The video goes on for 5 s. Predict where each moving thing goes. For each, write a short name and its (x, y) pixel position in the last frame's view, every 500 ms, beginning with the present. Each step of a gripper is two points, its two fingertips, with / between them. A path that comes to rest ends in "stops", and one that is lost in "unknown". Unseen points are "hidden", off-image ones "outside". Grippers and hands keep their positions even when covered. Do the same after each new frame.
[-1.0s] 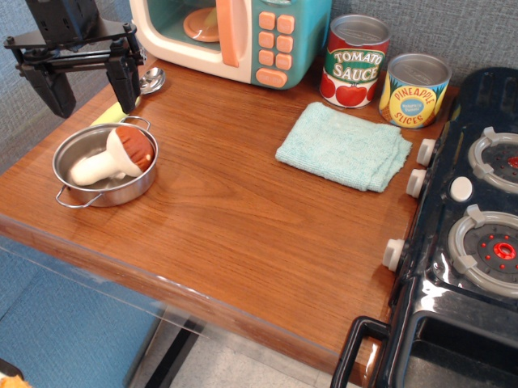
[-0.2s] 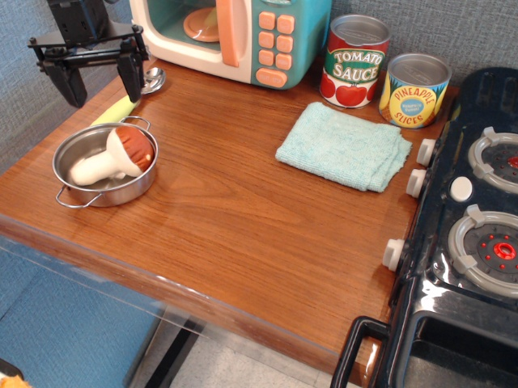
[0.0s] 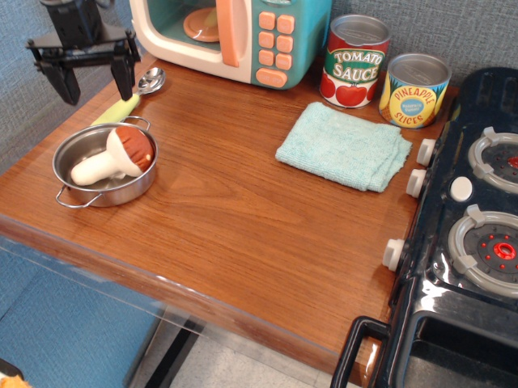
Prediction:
spoon with yellow-green handle: (124, 104) (124, 104) (124, 104) (109, 113) (85, 127) (51, 119) (98, 143) (214, 206) (255, 248) (275, 246) (287, 241)
small steel pot: (106, 164) (106, 164) (106, 164) (109, 168) (113, 174) stops
black robot gripper: (72, 103)/(127, 99) (86, 106)/(135, 106) (95, 116)/(139, 116) (90, 120)/(123, 118) (74, 128)/(101, 124) (42, 121)/(71, 122) (91, 138)/(122, 139) (204, 204)/(236, 209) (243, 245)/(275, 251) (263, 245)/(295, 251) (271, 240)/(307, 247)

